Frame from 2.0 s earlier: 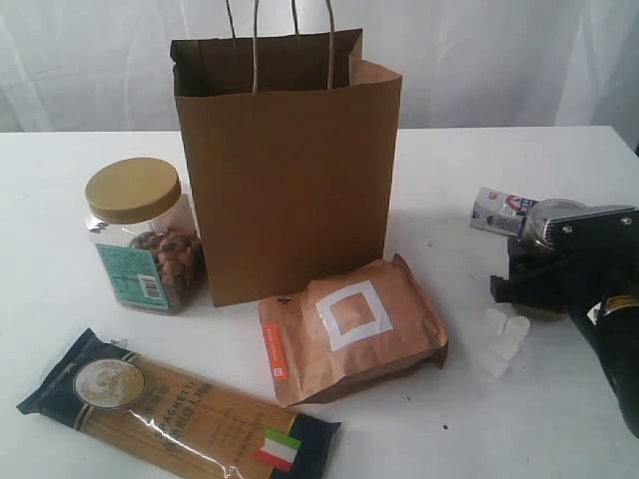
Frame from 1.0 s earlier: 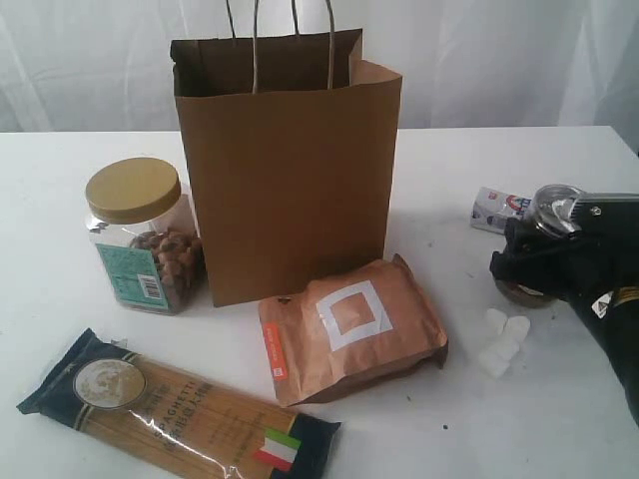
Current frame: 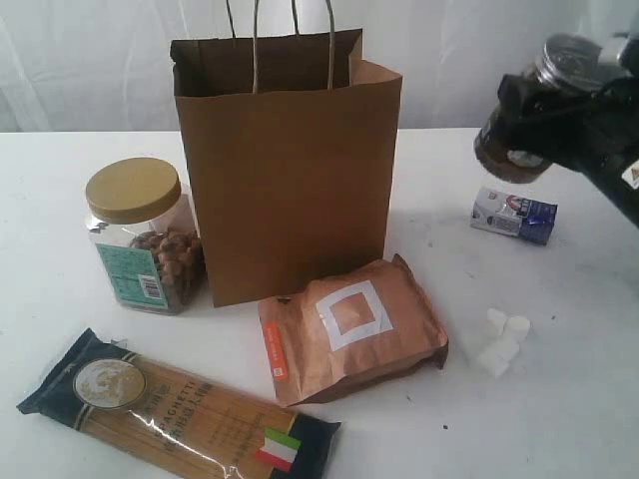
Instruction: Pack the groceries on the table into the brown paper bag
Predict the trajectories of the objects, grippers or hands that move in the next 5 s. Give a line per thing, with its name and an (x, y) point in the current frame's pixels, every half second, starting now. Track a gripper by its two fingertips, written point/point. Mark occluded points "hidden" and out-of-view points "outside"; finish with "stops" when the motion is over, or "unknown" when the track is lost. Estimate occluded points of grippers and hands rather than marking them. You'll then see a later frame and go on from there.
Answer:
dark jar with silver lid: (540, 109) (504, 3) (418, 2) (347, 4) (317, 22) (329, 46) (334, 55) (337, 59) (335, 55) (332, 48) hidden
robot's right gripper: (507, 78)/(581, 81) outside outside outside outside (302, 32)/(360, 20) (301, 35)/(360, 21) (300, 35)/(359, 20) (298, 34)/(356, 14) (296, 8)/outside (292, 17)/outside

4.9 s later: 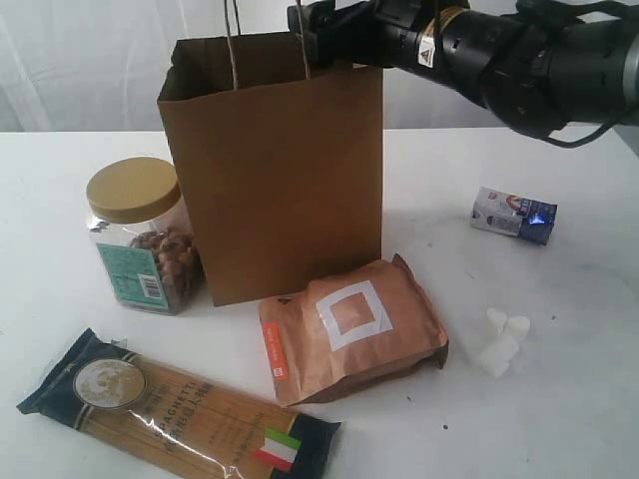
robot's right gripper: (293, 16)/outside outside (577, 71)/(580, 70) (538, 103)/(539, 103) (522, 102)/(522, 102) (515, 113)/(515, 113) (518, 115)/(518, 115) (524, 122)/(524, 122) (524, 85)/(524, 85) outside (604, 124)/(604, 124)

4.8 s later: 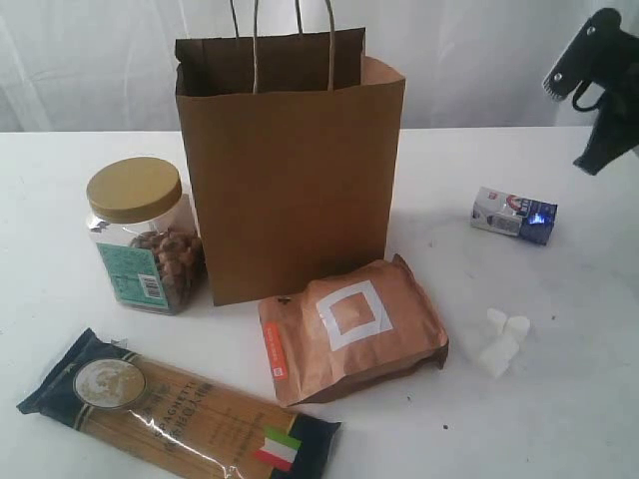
small blue and white carton: (513, 216) (513, 216) (513, 216) (511, 216) (521, 178) hidden hidden hidden (406, 22) (385, 11) (363, 11)
robot's right gripper: (610, 103)/(610, 103) (536, 145)/(536, 145) (508, 213)/(529, 182) (502, 236)/(522, 207) (507, 209)/(528, 194) (517, 44)/(549, 34) outside outside (402, 30)/(421, 11) outside outside

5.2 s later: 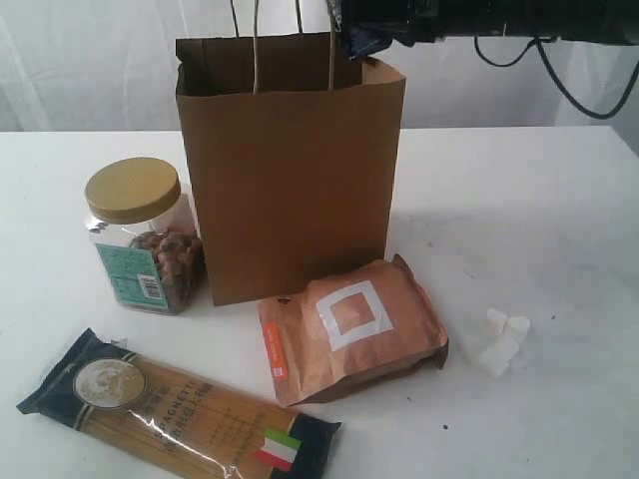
small blue and white carton: (357, 16) (326, 29) (301, 40) hidden hidden hidden hidden hidden hidden hidden hidden
brown pouch with orange label: (350, 331) (350, 331) (350, 331) (350, 331) (350, 331) (350, 331) (350, 331) (350, 331) (353, 329) (358, 324) (362, 321)
robot's right gripper: (344, 12)/outside (320, 17)/(333, 6) (296, 55)/(307, 41) (295, 50)/(311, 30) (426, 33)/(426, 32) (596, 109)/(596, 109) (506, 222)/(506, 222) (381, 356)/(383, 350) (312, 419)/(311, 346) (323, 414)/(311, 343) (324, 367)/(317, 341)

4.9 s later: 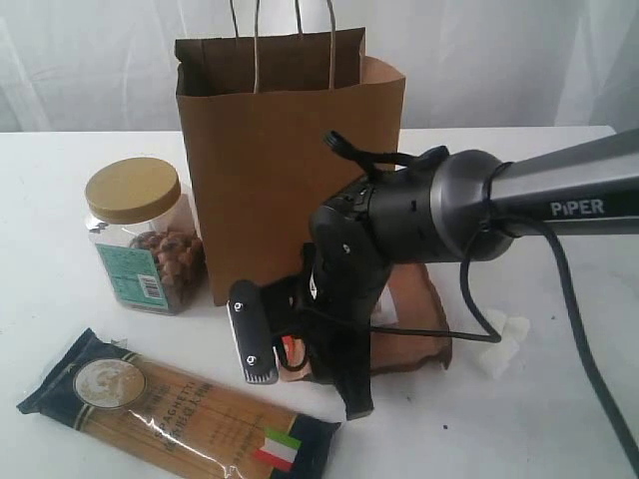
brown pouch with orange label: (362, 318) (359, 332) (321, 341) (329, 413) (329, 407) (330, 397) (332, 387) (337, 375) (354, 356) (372, 350) (365, 357)
robot's right gripper: (326, 376)/(314, 333) (303, 342)/(303, 342) (303, 261)/(304, 261) (329, 295)/(330, 293) outside/(284, 431) outside/(267, 425) (297, 464)/(292, 385) (361, 382)/(361, 381) (364, 291)/(364, 290) (364, 287)/(365, 287) (350, 293)/(351, 292)

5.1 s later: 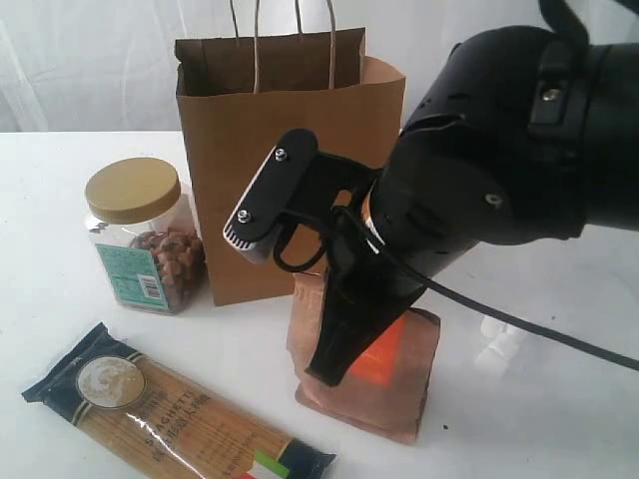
brown pouch with orange label: (363, 357) (363, 357) (364, 356) (364, 355) (364, 355) (367, 351) (382, 342) (359, 155) hidden hidden hidden
robot's right gripper: (349, 293)/(350, 292) (335, 321)/(364, 263) (331, 292)/(368, 238) (332, 311)/(373, 265) (326, 320)/(361, 274) (326, 344)/(349, 311) (344, 329)/(358, 308) (326, 145)/(346, 128) outside outside outside

